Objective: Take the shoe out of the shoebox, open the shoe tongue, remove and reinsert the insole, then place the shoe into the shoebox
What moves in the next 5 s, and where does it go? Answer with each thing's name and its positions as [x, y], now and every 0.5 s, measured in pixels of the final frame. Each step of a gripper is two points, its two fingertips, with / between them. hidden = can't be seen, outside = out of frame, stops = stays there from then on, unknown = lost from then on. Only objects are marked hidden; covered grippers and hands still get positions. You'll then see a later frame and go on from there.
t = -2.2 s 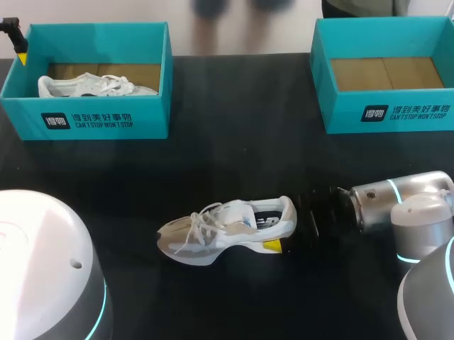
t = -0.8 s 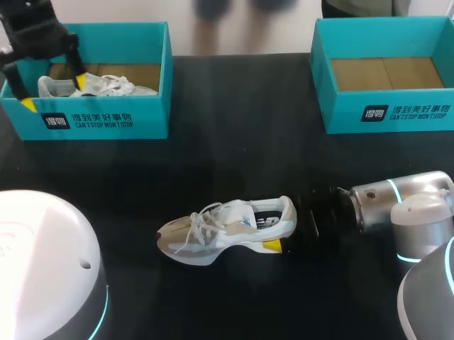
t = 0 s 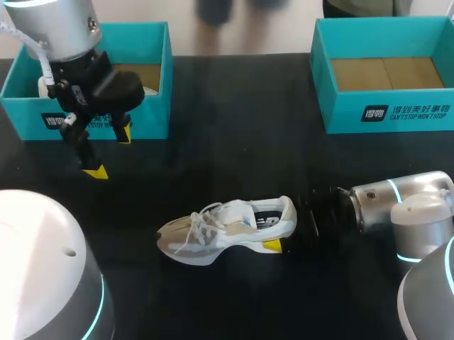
robot's left gripper: [123, 149]/[104, 181] [151, 168]/[146, 204] [155, 175]/[176, 209] [171, 200]/[209, 222] [197, 200]/[242, 204] [207, 202]/[252, 204] [216, 208]/[258, 209] [221, 213]/[261, 216] [223, 217]/[262, 223] [217, 218]/[252, 229] [216, 219]/[236, 228]

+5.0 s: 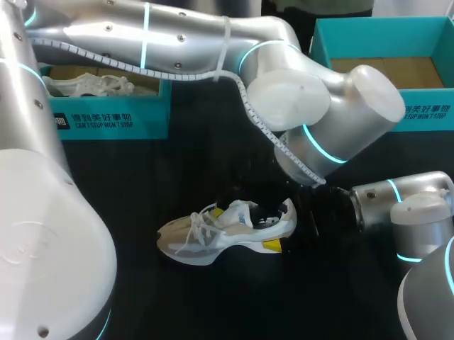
robot's left gripper: [216, 219]/[236, 228] [221, 220]/[228, 223] [214, 215]/[216, 216] [194, 217]/[197, 217] [184, 224]/[186, 224] [179, 232]/[181, 231] [166, 241]/[184, 235] [160, 230]/[190, 220] [170, 198]/[205, 190] [203, 182]/[226, 185] [235, 162]/[236, 163]

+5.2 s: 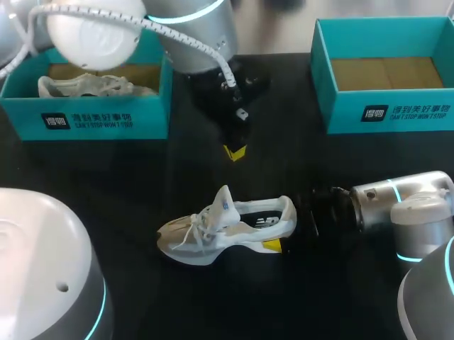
robot's left gripper: [237, 161]/[237, 161] [247, 160]/[247, 160] [248, 173]/[247, 174] [257, 188]/[257, 189] [269, 196]/[269, 197] [269, 201]/[269, 201] [276, 210]/[276, 211] [264, 223]/[264, 223] [255, 233]/[255, 234] [237, 239]/[237, 239] [236, 246]/[236, 247]

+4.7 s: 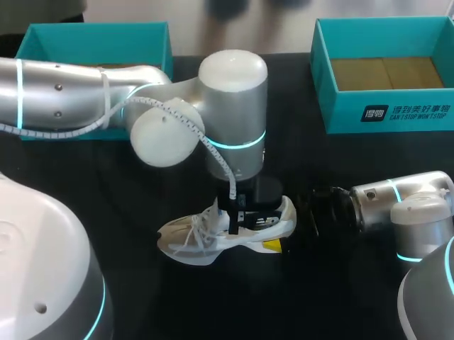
robot's left gripper: [236, 241]/[236, 242] [239, 241]/[238, 252] [241, 232]/[240, 248] [242, 230]/[242, 240] [245, 232]/[245, 233] [246, 225]/[246, 225] [243, 219]/[243, 220] [237, 217]/[237, 218] [230, 214]/[230, 214] [229, 208]/[229, 208] [243, 206]/[243, 207]

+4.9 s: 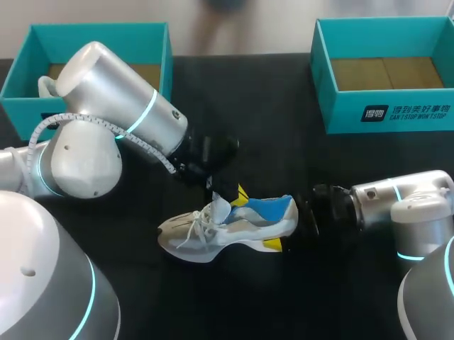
blue and black insole: [230, 224] [229, 224] [229, 225] [229, 225] [230, 223] [235, 219] [241, 215] [247, 215] stops
robot's left gripper: [244, 206]/[244, 206] [237, 208]/[237, 213] [245, 207]/[244, 222] [252, 206]/[251, 223] [250, 210]/[250, 212] [246, 204]/[246, 206] [261, 201]/[262, 203] [271, 201]/[274, 217] [265, 196]/[273, 231] [256, 197]/[261, 228] [257, 199]/[261, 224]

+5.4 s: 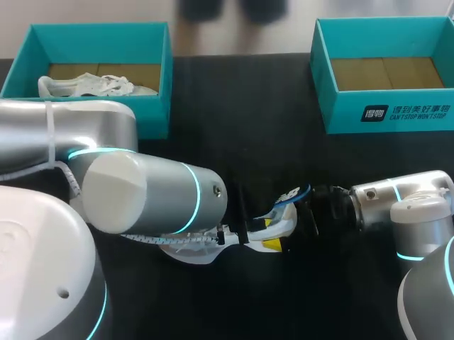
blue and black insole: [248, 215] [248, 215] [248, 212] [265, 203] [286, 192] [305, 175] [318, 137] [315, 101] [295, 100] [274, 99] [258, 98]
robot's left gripper: [261, 199]/[266, 223] [266, 201]/[270, 219] [275, 208]/[276, 211] [284, 204]/[285, 206] [304, 197]/[305, 199] [332, 179]/[333, 181] [348, 144]/[348, 146] [339, 99]/[338, 101] [331, 90]/[330, 92] [309, 80]/[308, 82] [280, 89]/[280, 91]

